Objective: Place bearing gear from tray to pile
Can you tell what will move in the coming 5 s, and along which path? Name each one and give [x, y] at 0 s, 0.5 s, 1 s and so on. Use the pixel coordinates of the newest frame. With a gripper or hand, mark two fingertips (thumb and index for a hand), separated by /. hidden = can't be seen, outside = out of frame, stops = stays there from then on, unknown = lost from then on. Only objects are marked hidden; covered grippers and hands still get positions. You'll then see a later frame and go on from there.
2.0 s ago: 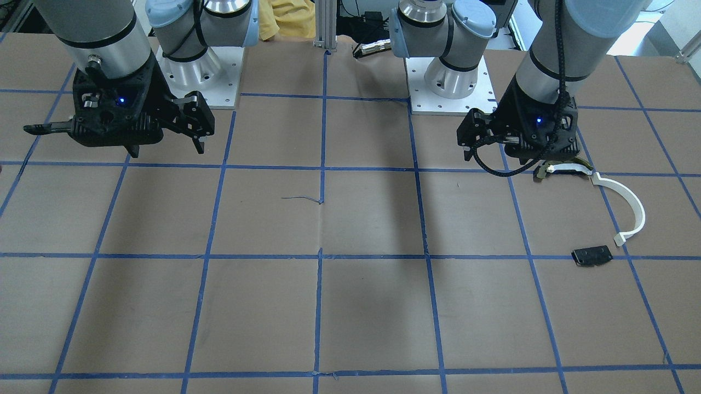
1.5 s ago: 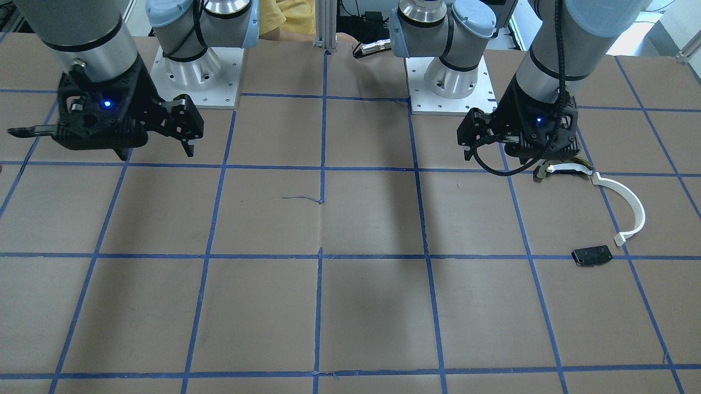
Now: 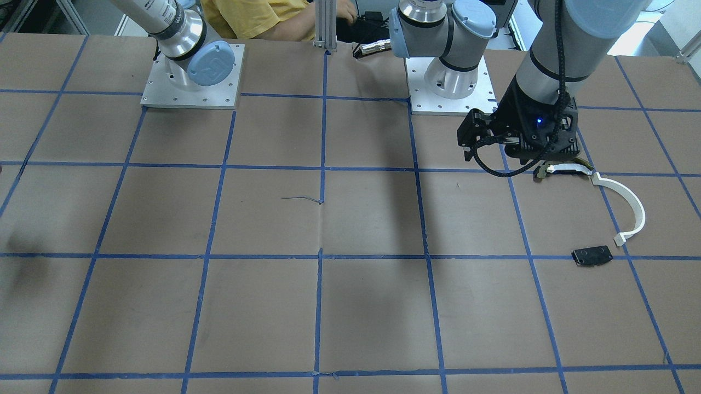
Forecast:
robot's left gripper: [515, 163]/[465, 159] [515, 163]/[465, 159] [515, 163]/[465, 159] [515, 163]/[465, 159] [515, 164]/[466, 160] [516, 164]/[466, 160] [516, 164]/[466, 160] [516, 164]/[466, 160] [515, 167]/[465, 163] [514, 176]/[465, 173] [511, 189]/[462, 186]
robot's right gripper: outside outside outside outside outside outside outside [91, 248]/[78, 250] [281, 233]/[270, 234] [339, 225]/[328, 225] [308, 236]/[270, 236]

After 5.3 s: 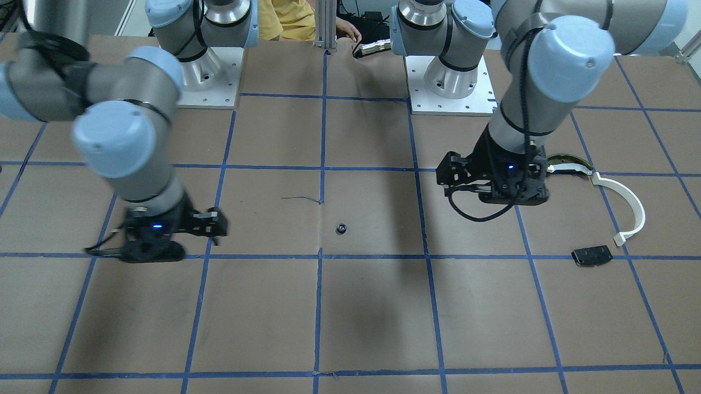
human hand: [352, 36]/[359, 41] [351, 35]/[358, 39] [350, 34]/[357, 38] [349, 35]/[357, 38] [348, 35]/[356, 37] [348, 32]/[355, 34] [347, 29]/[354, 31] [349, 27]/[357, 30] [351, 26]/[361, 29] [354, 24]/[366, 27] [356, 26]/[368, 28]
robot's left gripper: [481, 199]/[434, 196] [399, 221]/[356, 214] [374, 234]/[336, 226] [364, 237]/[328, 228] [356, 233]/[322, 224] [350, 232]/[328, 226] [345, 231]/[336, 228] [389, 239]/[379, 238] [514, 240]/[503, 240] [595, 217]/[585, 217] [600, 218]/[592, 219]
robot's right gripper: [187, 240]/[138, 242] outside outside outside outside outside outside [14, 230]/[1, 233] [177, 233]/[166, 234] [324, 231]/[314, 231] [362, 227]/[350, 227]

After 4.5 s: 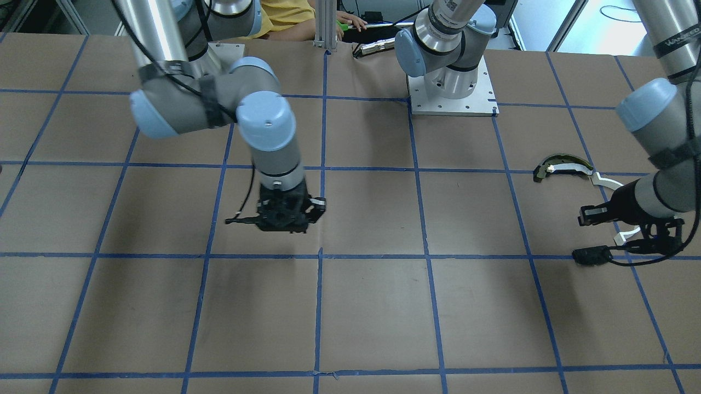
human hand: [354, 24]/[366, 27] [356, 26]/[368, 28] [352, 26]/[362, 28] [347, 26]/[355, 28] [343, 27]/[349, 29] [343, 28]/[349, 30] [343, 29]/[349, 31] [341, 23]/[348, 24] [340, 14]/[345, 13] outside outside
robot's left gripper: [594, 217]/[585, 218] [601, 218]/[592, 219] [593, 224]/[585, 225] [606, 221]/[581, 225] [603, 239]/[566, 242] [509, 258]/[467, 256] [416, 244]/[375, 241] [383, 229]/[345, 224] [375, 228]/[339, 222] [368, 228]/[345, 224] [362, 230]/[351, 227]
robot's right gripper: [323, 231]/[313, 231] [362, 227]/[351, 226] [322, 230]/[280, 231] [217, 184]/[163, 188] [195, 131]/[135, 134] [181, 134]/[118, 136] [190, 138]/[129, 140] [189, 138]/[129, 140] [185, 138]/[125, 140] [190, 137]/[131, 140] [191, 138]/[133, 141]

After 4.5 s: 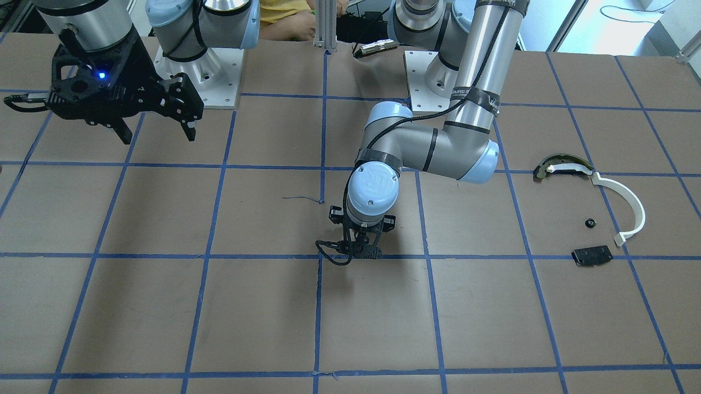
robot's left gripper: [369, 228]/[345, 224] [362, 229]/[351, 227] [407, 246]/[396, 244] [545, 244]/[534, 243] [589, 232]/[580, 232] [587, 224]/[578, 224] [586, 223]/[577, 223] [588, 221]/[579, 221] [587, 222]/[576, 222] [599, 221]/[570, 223] [602, 234]/[564, 235]

